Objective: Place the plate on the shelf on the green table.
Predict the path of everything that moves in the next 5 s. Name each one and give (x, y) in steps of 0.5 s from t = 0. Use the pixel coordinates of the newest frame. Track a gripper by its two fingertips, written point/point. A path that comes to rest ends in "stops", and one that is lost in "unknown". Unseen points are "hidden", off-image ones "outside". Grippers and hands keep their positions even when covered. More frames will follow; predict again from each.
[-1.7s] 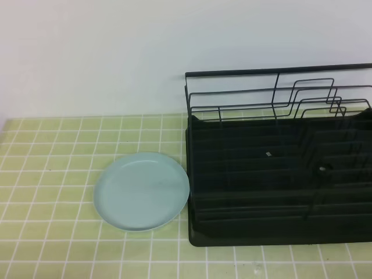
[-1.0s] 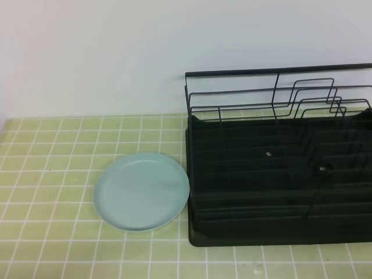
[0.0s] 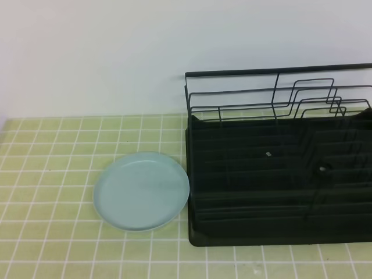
light blue plate: (141, 191) (141, 191) (141, 191) (141, 191) (141, 191) (141, 191) (141, 191) (141, 191) (142, 192) (143, 197) (114, 194)
left gripper: outside outside outside outside (58, 123)/(67, 150) (48, 143)/(53, 159) (60, 160)/(61, 174) (94, 157)/(96, 180) (119, 167)/(113, 188) (119, 173)/(106, 191) (92, 159)/(73, 174)

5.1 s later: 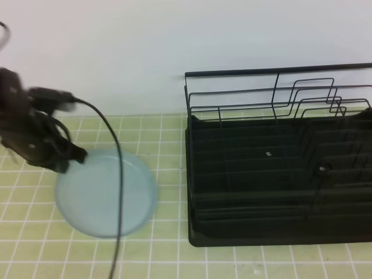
light blue plate: (106, 193) (161, 89) (267, 106) (371, 163) (371, 143) (370, 107) (367, 71) (360, 53) (344, 64) (335, 71) (333, 77)
left gripper: (85, 156)/(65, 169) (96, 57)/(88, 68) (209, 32)/(195, 66) (344, 35)/(316, 102) (338, 16)/(308, 92) (248, 31)/(224, 113) (158, 47)/(140, 133) (83, 77)/(75, 162) (31, 129)/(38, 205) (0, 159)/(21, 230) (3, 155)/(31, 229)

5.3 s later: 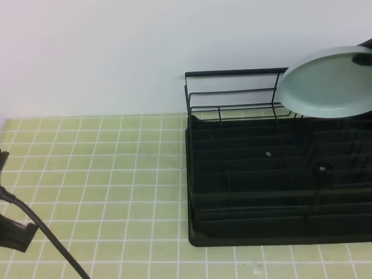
light blue plate: (330, 82) (330, 92) (329, 102) (325, 115) stops
left gripper: (8, 154)/(35, 229) (8, 154)/(36, 229) (8, 154)/(36, 228) (8, 154)/(36, 228) (8, 146)/(36, 224) (9, 141)/(35, 223) outside outside outside outside outside
right gripper: (353, 59)/(356, 48) (350, 69)/(353, 58) (347, 78)/(350, 65) (344, 85)/(350, 61) (371, 65)/(364, 35) outside outside outside outside outside outside

